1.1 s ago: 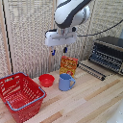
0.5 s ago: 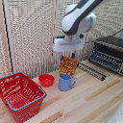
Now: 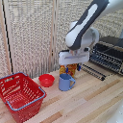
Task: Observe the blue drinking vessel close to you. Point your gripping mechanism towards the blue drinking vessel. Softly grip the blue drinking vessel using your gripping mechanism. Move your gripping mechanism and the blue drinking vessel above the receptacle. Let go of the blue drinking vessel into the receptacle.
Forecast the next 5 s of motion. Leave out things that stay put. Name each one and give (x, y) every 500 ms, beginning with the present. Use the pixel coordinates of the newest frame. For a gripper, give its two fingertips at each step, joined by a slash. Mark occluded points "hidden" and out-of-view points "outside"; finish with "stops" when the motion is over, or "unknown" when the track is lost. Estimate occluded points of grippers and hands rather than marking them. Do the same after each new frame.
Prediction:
blue mug: (66, 82) (66, 82) (64, 84) (66, 84) (67, 81) (66, 66) (59, 51) (48, 44) (37, 46) (27, 64) (18, 87)
gripper: (79, 69)/(69, 71) (75, 78)/(65, 80) (74, 82)/(65, 84) (73, 83)/(69, 84) (74, 79)/(73, 79) (72, 64)/(72, 64) (65, 49)/(64, 49) (53, 44)/(53, 44) (43, 45)/(42, 45) (30, 58)/(29, 58) (22, 84)/(21, 85)

